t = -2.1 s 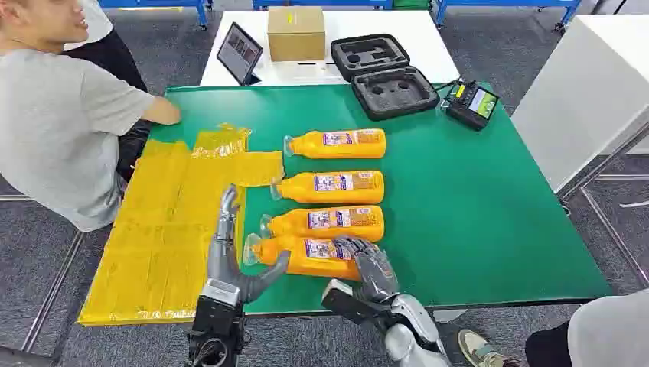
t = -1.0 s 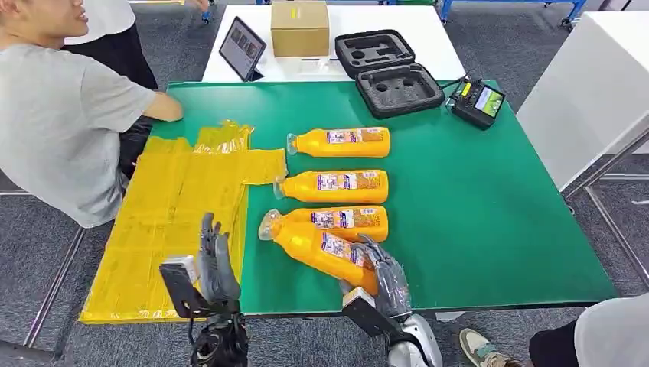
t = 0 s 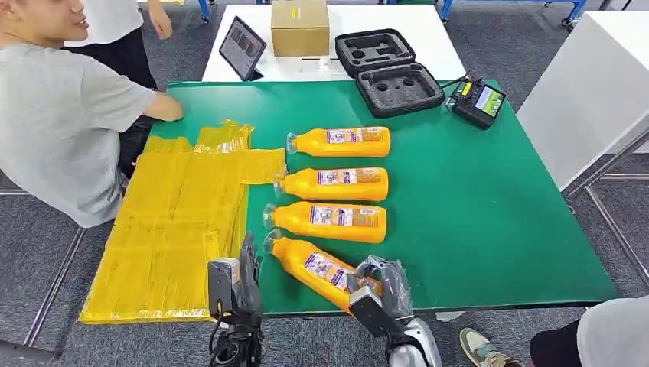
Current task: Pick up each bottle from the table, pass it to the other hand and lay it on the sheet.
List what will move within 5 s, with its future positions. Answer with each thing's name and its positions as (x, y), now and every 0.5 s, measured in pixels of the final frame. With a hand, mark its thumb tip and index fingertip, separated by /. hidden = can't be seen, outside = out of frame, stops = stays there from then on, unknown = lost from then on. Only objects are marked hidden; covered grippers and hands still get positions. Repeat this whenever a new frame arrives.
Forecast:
orange detergent bottle: (323, 274) (323, 277) (323, 277) (324, 276) (327, 272) (328, 272) (329, 280) (344, 279) (352, 275) (359, 273) (365, 271)
left robot hand: (245, 253)/(250, 235) (246, 251)/(250, 230) (245, 249)/(249, 226) (243, 250)/(245, 222) (240, 252)/(240, 220) (238, 251)/(239, 217) (235, 253)/(236, 220) (260, 253)/(236, 223) (278, 257)/(237, 223) (286, 260)/(242, 222) (293, 261)/(250, 222)
right robot hand: (351, 278)/(359, 267) (341, 277)/(356, 241) (331, 282)/(349, 227) (322, 293)/(333, 237) (309, 307)/(312, 249) (318, 309)/(317, 253) (333, 313)/(331, 257) (347, 310)/(350, 253) (354, 307)/(360, 251) (358, 305)/(366, 248) (362, 301)/(370, 245)

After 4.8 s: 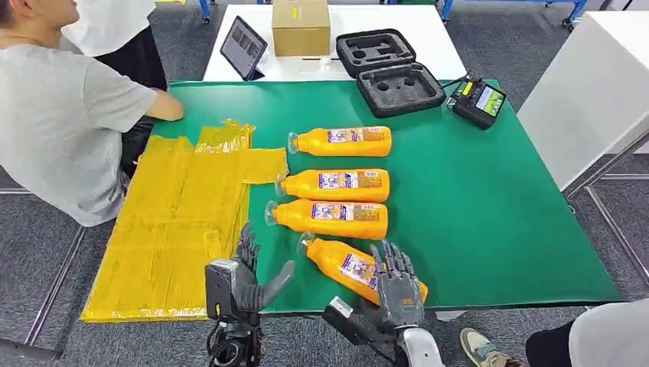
orange detergent bottle: (365, 272) (365, 270) (366, 267) (366, 267) (366, 268) (366, 269) (365, 268) (366, 263) (367, 255) (368, 246) (359, 236)
orange detergent bottle: (335, 186) (335, 186) (335, 186) (335, 186) (335, 186) (335, 186) (335, 186) (335, 186) (335, 185) (335, 177) (333, 168)
left robot hand: (291, 262)/(248, 223) (295, 259)/(252, 220) (299, 256)/(256, 216) (289, 252)/(257, 215) (271, 246)/(256, 215) (253, 240)/(255, 215) (250, 241)/(253, 216) (248, 241)/(250, 215) (249, 241)/(252, 215) (251, 241)/(253, 215) (258, 239)/(249, 212)
right robot hand: (362, 302)/(372, 246) (361, 298)/(368, 242) (359, 294)/(363, 238) (358, 299)/(361, 241) (358, 308)/(360, 250) (357, 317)/(359, 259) (377, 298)/(390, 243) (388, 295)/(398, 242) (388, 285)/(397, 238) (387, 276)/(397, 233) (379, 270)/(390, 230)

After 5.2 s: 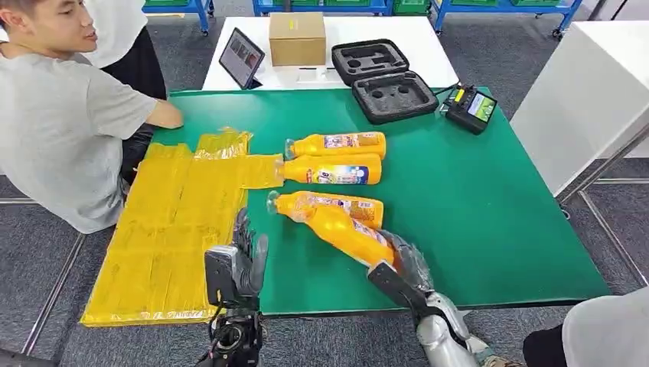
orange detergent bottle: (351, 233) (337, 249) (336, 252) (338, 248) (334, 242) (323, 234) (313, 233) (299, 233) (293, 236) stops
left robot hand: (264, 236)/(244, 209) (284, 245)/(248, 218) (306, 257)/(277, 224) (328, 270)/(289, 228) (331, 270)/(291, 229) (334, 268)/(294, 230) (331, 262)/(286, 228) (322, 252)/(273, 224) (319, 248)/(267, 223) (318, 244)/(263, 220) (317, 241)/(262, 217)
right robot hand: (371, 268)/(381, 231) (359, 287)/(365, 245) (357, 296)/(363, 252) (356, 292)/(363, 247) (352, 285)/(361, 243) (341, 278)/(355, 242) (332, 277)/(344, 238) (320, 276)/(332, 235) (315, 277)/(327, 233) (310, 283)/(319, 229) (306, 288)/(315, 228)

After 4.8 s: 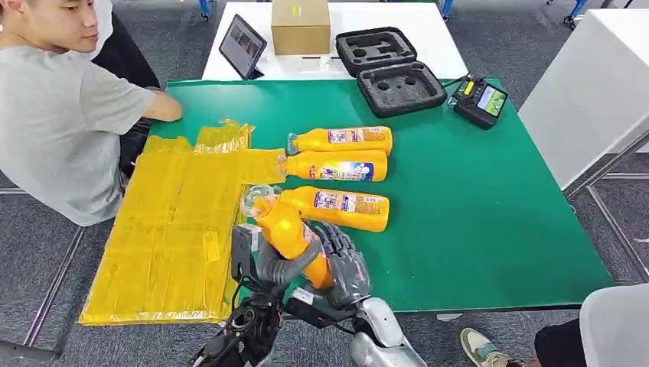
orange detergent bottle: (291, 238) (290, 236) (274, 224) (242, 208) (217, 202) (214, 202) (198, 212) (193, 231) (193, 236) (193, 241) (198, 243)
white and black controller with strap: hidden hidden hidden hidden hidden hidden (583, 246) (573, 255) hidden hidden hidden
left robot hand: (317, 241)/(262, 218) (317, 240)/(262, 217) (301, 230)/(249, 209) (269, 216)/(218, 199) (243, 208)/(197, 187) (240, 209)/(211, 174) (233, 220)/(225, 177) (232, 237)/(228, 193) (231, 247)/(232, 200) (229, 258)/(236, 208) (262, 271)/(263, 210)
right robot hand: (307, 287)/(314, 226) (304, 290)/(315, 231) (303, 300)/(307, 245) (305, 309)/(301, 258) (309, 308)/(305, 256) (313, 306)/(309, 254) (314, 305)/(310, 253) (312, 302)/(307, 251) (310, 301)/(303, 250) (307, 300)/(300, 249) (313, 298)/(306, 248)
human hand (seated person's right hand) on the left: outside outside outside outside (267, 91)/(276, 99) (284, 147)/(296, 157) (282, 148)/(292, 160) (267, 122)/(273, 128) outside outside outside
human hand on the right: outside outside outside outside outside outside (571, 206)/(550, 213) (560, 218)/(540, 224) outside outside outside

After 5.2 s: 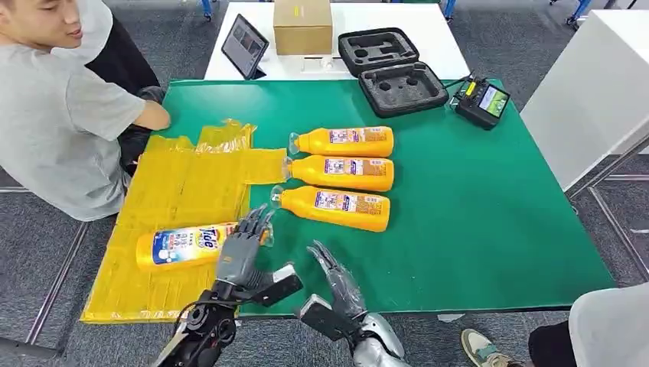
orange detergent bottle: (201, 244) (201, 244) (203, 183) (205, 122) stops
white and black controller with strap: hidden hidden hidden hidden hidden (633, 138) (623, 141) (593, 142) (578, 142) (566, 145) (561, 147)
left robot hand: (276, 276)/(274, 211) (293, 268)/(279, 217) (272, 250)/(227, 189) (250, 233)/(174, 160) (266, 222)/(196, 156) (282, 210)/(218, 151) (296, 218)/(229, 150) (296, 217)/(229, 148) (296, 216)/(230, 148) stops
right robot hand: (315, 297)/(308, 247) (315, 298)/(307, 248) (333, 270)/(331, 218) (351, 242)/(354, 189) (355, 240)/(363, 188) (360, 238)/(371, 188) (355, 241)/(360, 191) (343, 247)/(344, 197) (347, 244)/(346, 194) (358, 238)/(354, 189) (359, 237)/(356, 192)
human hand (seated person's right hand) on the left: outside (199, 168)/(208, 179) (193, 135)/(207, 143) (187, 102)/(207, 106) (189, 81)/(206, 87) (192, 60)/(205, 67) outside (81, 24)/(75, 35) (88, 25)/(82, 37) stops
human hand on the right: outside outside outside outside outside (636, 148)/(611, 124) (616, 151)/(594, 129) (583, 154)/(566, 132) (566, 155)/(553, 132) (554, 158)/(546, 137) (549, 159)/(540, 138)

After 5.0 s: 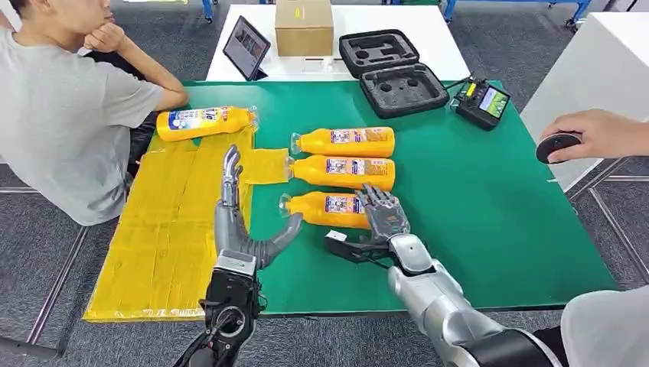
orange detergent bottle: (342, 210) (347, 211) (349, 202) (350, 192) (335, 193) (309, 199) (295, 204) (290, 206) stops
white and black controller with strap: (561, 147) (562, 146) (593, 146) (624, 146) (638, 158) (639, 178) (642, 190) stops
left robot hand: (299, 214)/(234, 146) (301, 213)/(239, 145) (302, 215)/(245, 159) (302, 217)/(251, 174) (307, 221)/(258, 183) (315, 225)/(266, 190) (312, 219)/(267, 193) (303, 210)/(263, 193) (296, 208)/(260, 194) (310, 213)/(262, 193) (312, 213)/(260, 191)
right robot hand: (359, 237)/(356, 192) (365, 235)/(365, 195) (361, 234)/(369, 195) (357, 233)/(373, 195) (342, 236)/(359, 200) (319, 244)/(333, 206) (308, 249)/(319, 210) (304, 252)/(314, 212) (300, 253)/(309, 213) (300, 253)/(316, 218) (299, 252)/(317, 216)
human hand on the right: (549, 159)/(540, 138) (553, 151)/(546, 133) (580, 156)/(574, 135) (608, 160)/(602, 138) (619, 169)/(615, 147) (620, 179)/(618, 161) (627, 187)/(624, 169) (629, 188)/(627, 171) (621, 185)/(620, 168) (624, 189)/(623, 169) (627, 186)/(626, 168)

